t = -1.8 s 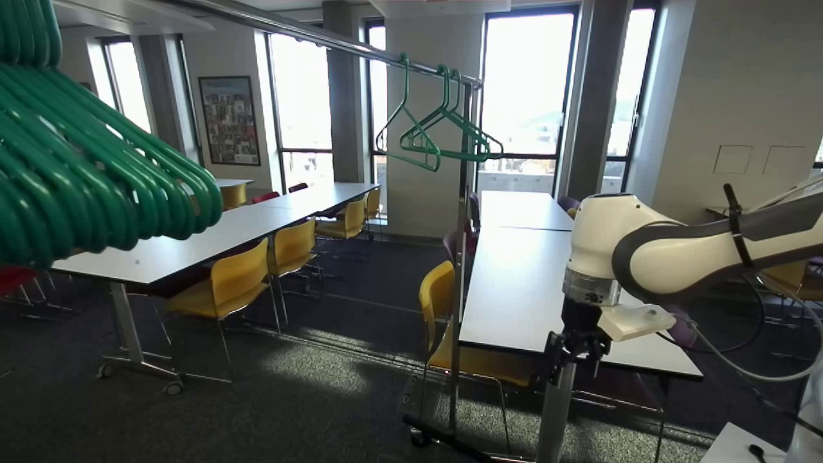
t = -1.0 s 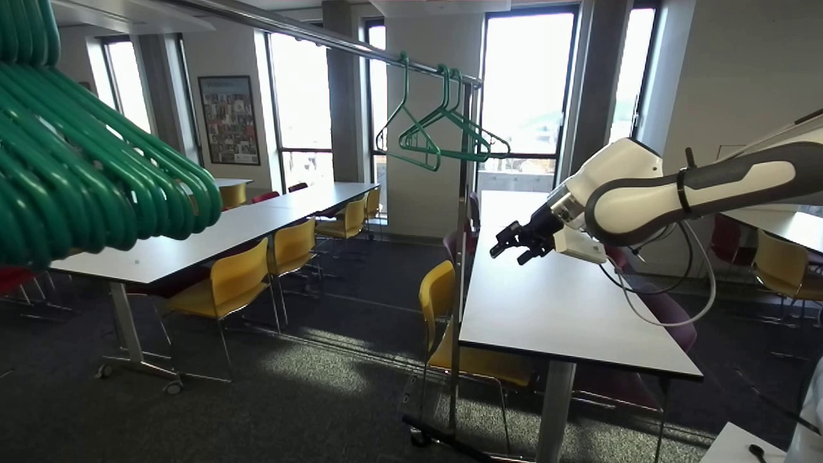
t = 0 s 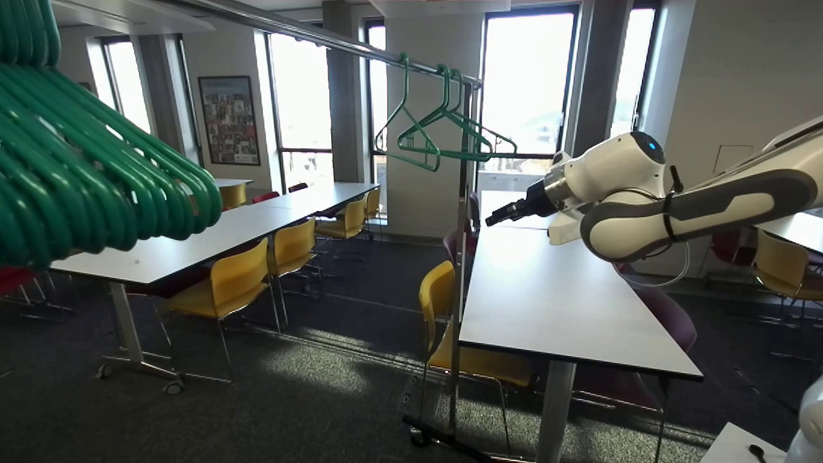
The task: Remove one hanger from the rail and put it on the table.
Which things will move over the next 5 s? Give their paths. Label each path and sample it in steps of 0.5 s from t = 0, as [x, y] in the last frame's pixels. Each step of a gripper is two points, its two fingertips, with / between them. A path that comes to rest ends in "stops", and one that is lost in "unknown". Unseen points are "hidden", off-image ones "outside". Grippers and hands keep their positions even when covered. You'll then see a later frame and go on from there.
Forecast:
gripper: [510, 217]/[487, 222] [518, 188]/[496, 197] [539, 151]/[515, 158] [501, 156]/[479, 153] [486, 158]/[466, 150] [483, 167]/[463, 158] [500, 149]/[479, 140] [515, 136]/[498, 129] [522, 138]/[501, 130] [518, 145]/[497, 138] [509, 145]/[499, 143]

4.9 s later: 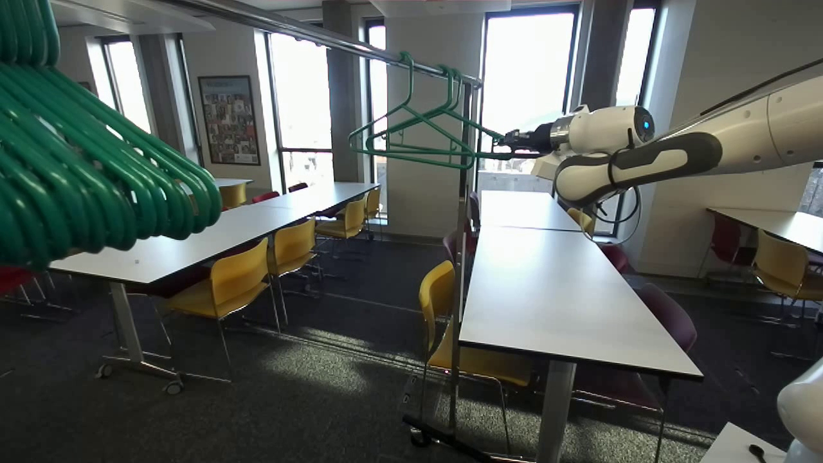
green plastic hanger: [457, 125] [453, 123] [449, 122] [441, 120] [433, 118] [429, 107] [451, 123] stops
gripper: [511, 146]/[498, 142] [504, 145]/[501, 144] [496, 144]/[493, 143] [480, 146]/[478, 145] [478, 143]/[465, 140] [492, 133]/[469, 127] [494, 140]/[471, 135] [494, 147]/[472, 143] [505, 134]/[482, 129] [523, 140]/[499, 136] [521, 148]/[495, 147]

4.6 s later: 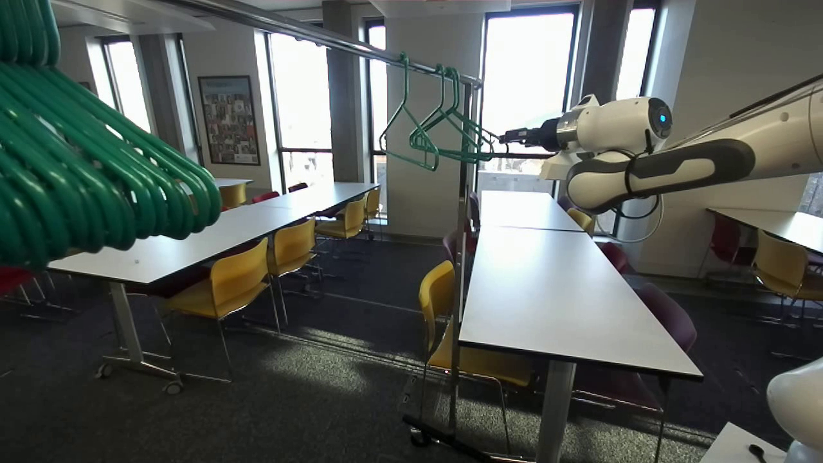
green plastic hanger: [454, 126] [453, 126] [454, 126] [455, 126] [459, 126] [462, 118] [465, 112] [474, 124] [483, 136] [493, 155] [527, 208]
gripper: [524, 142]/[499, 139] [520, 147]/[494, 147] [512, 144]/[485, 146] [509, 144]/[485, 145] [499, 147]/[490, 147] [491, 146]/[489, 146] [492, 126]/[490, 126] [489, 115]/[488, 114] [498, 140]/[496, 140] [531, 159]/[529, 159] [557, 214]/[555, 215]

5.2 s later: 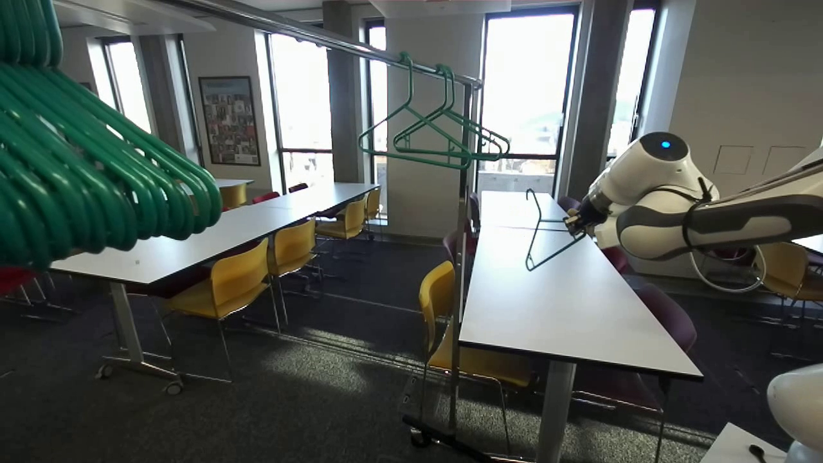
green plastic hanger: [549, 233] [588, 242] [574, 232] [569, 248] [563, 262] [553, 270] [556, 277] [564, 280] [566, 286] [565, 301] [565, 306]
gripper: [572, 230]/[570, 231] [600, 251]/[598, 252] [585, 236]/[583, 236] [579, 252]/[578, 253] [575, 266]/[574, 267] [563, 273]/[562, 275] [564, 284]/[563, 286] [579, 282]/[578, 283] [579, 287]/[579, 289] [573, 291]/[570, 297] [576, 287]/[567, 305]

